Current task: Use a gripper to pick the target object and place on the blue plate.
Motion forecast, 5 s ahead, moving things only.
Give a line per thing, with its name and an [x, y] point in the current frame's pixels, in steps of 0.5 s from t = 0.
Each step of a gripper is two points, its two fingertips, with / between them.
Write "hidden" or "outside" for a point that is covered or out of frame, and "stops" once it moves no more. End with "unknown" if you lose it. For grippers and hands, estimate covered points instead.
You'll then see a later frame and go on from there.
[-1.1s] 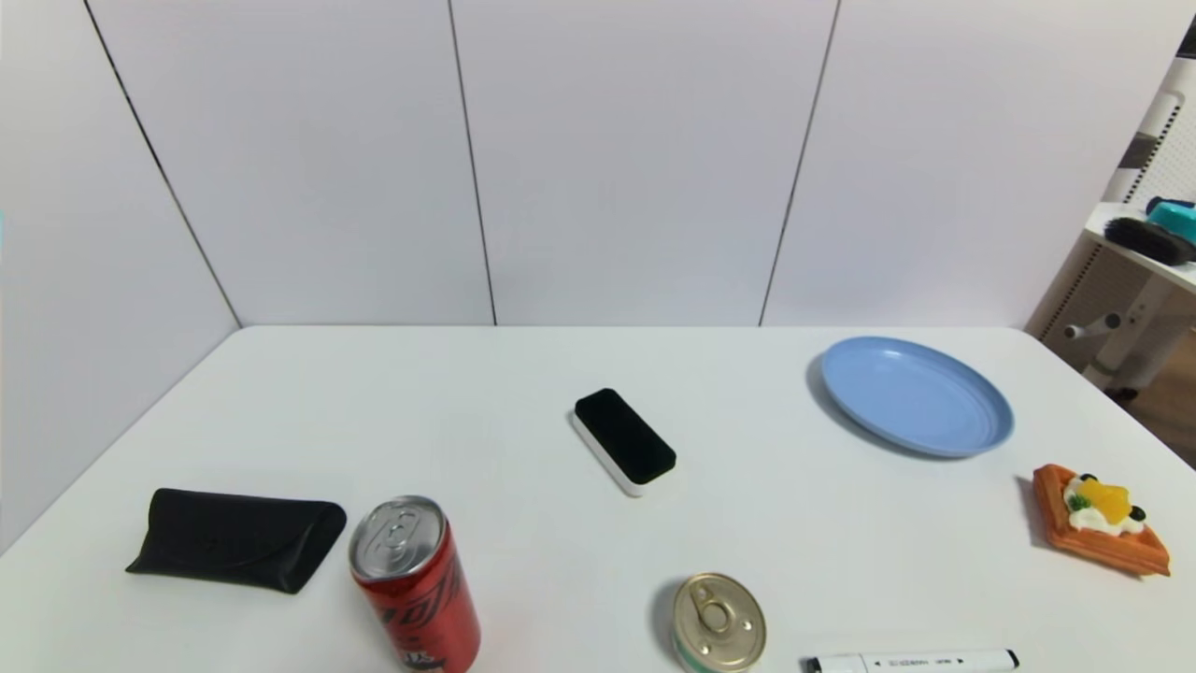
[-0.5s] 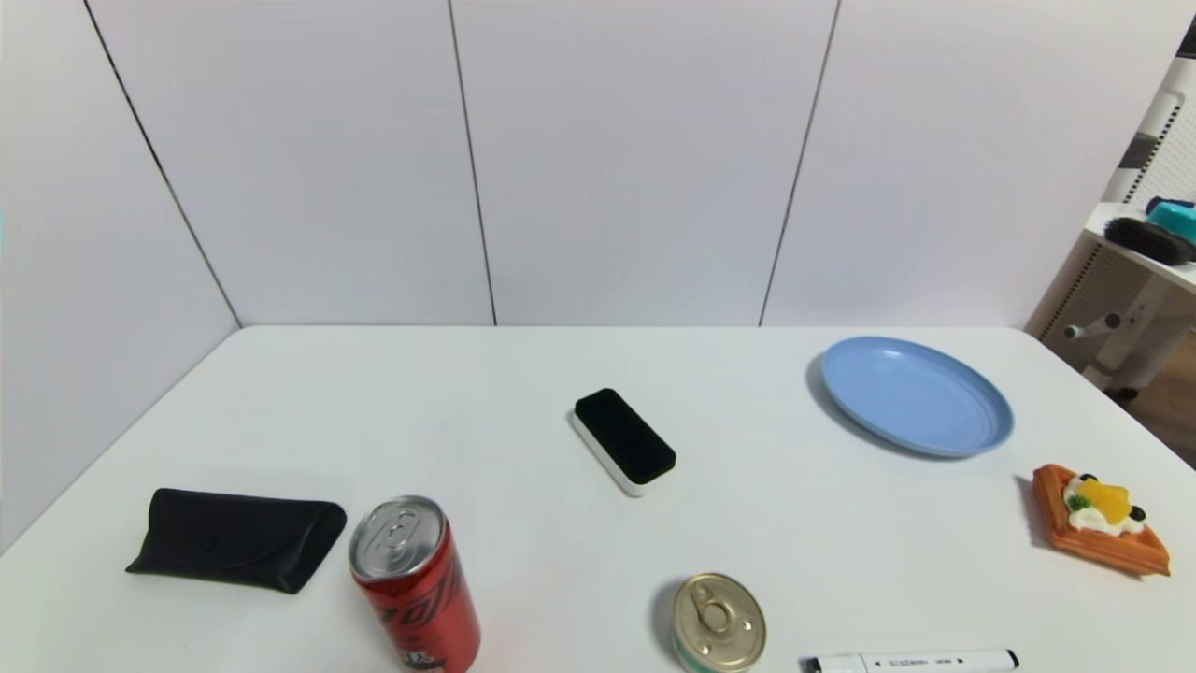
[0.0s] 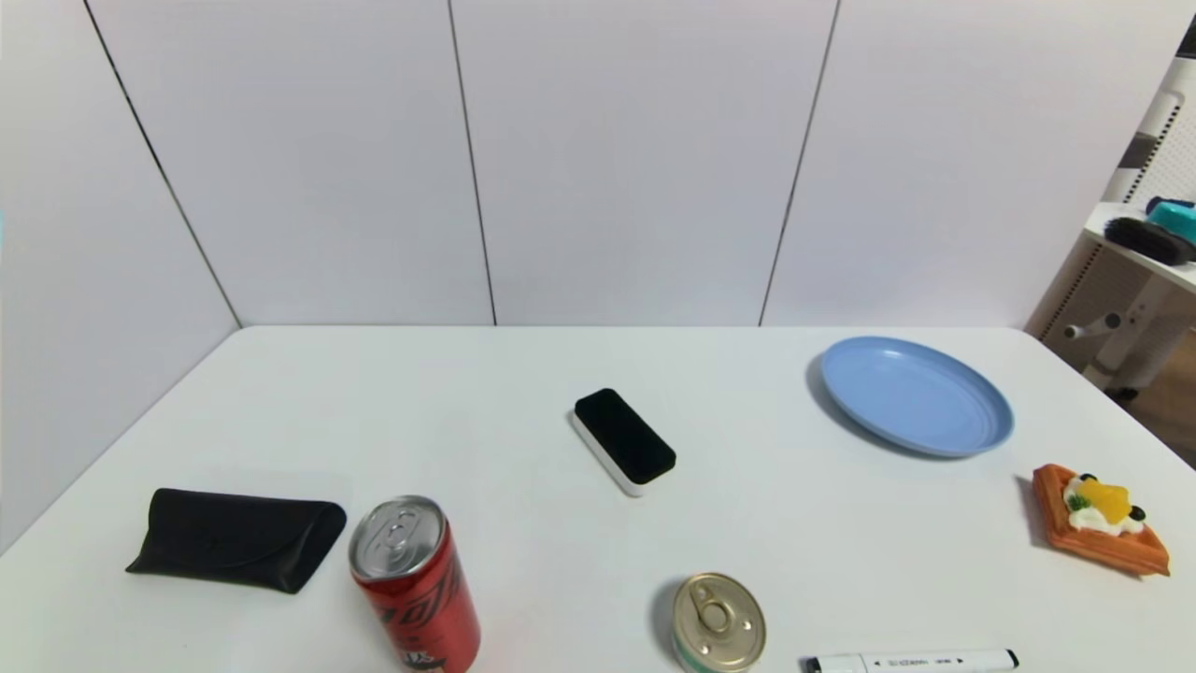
black and white eraser: [622, 441] [622, 441] [622, 441] [622, 441] [622, 441] [622, 441] [622, 441] [621, 442] [625, 433] [675, 388] [804, 338]
black robot gripper: outside [1060, 450]/[1172, 455] [785, 389]/[848, 351] [665, 404]/[743, 369] [621, 423]/[702, 387] [597, 443]/[678, 406] [575, 460]/[657, 423] [578, 461]/[650, 430] [592, 446]/[645, 423] [638, 398]/[692, 377] [762, 341]/[813, 323]

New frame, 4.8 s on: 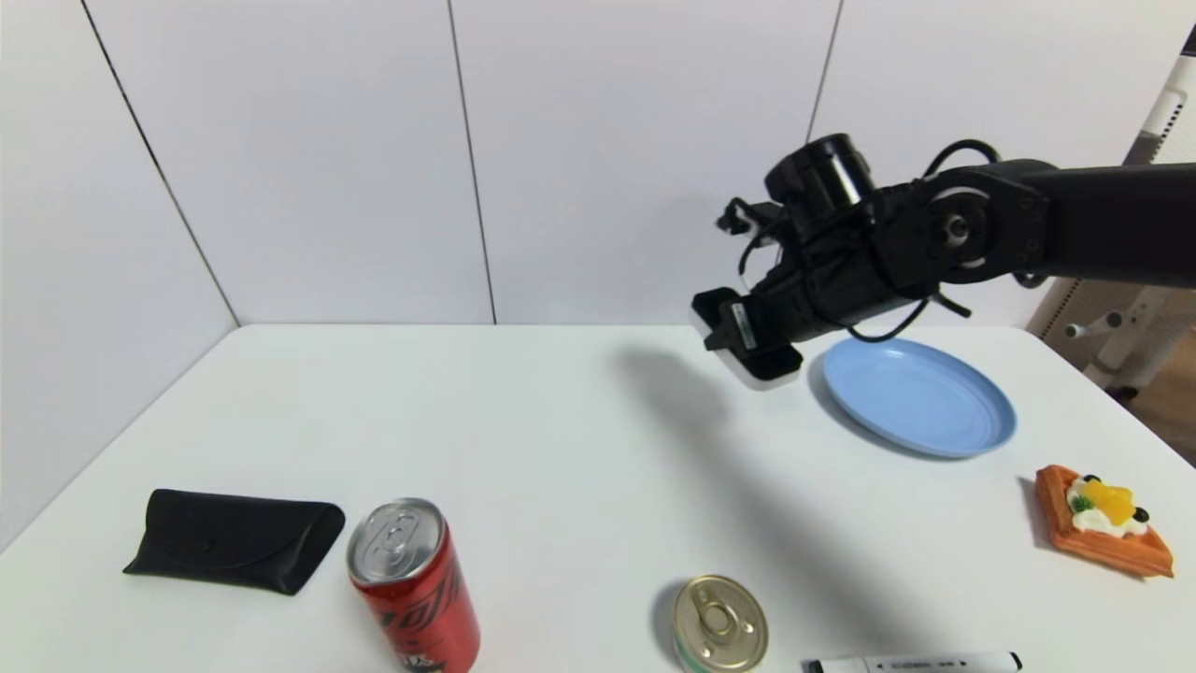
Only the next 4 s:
black and white eraser: [746, 338] [891, 337] [906, 357] [912, 378] stops
black robot gripper: [706, 344]/[759, 325] [847, 337]/[894, 320] [863, 357]/[909, 339] [870, 378]/[915, 359] [861, 380]/[929, 353] [912, 346]/[978, 318] outside outside outside

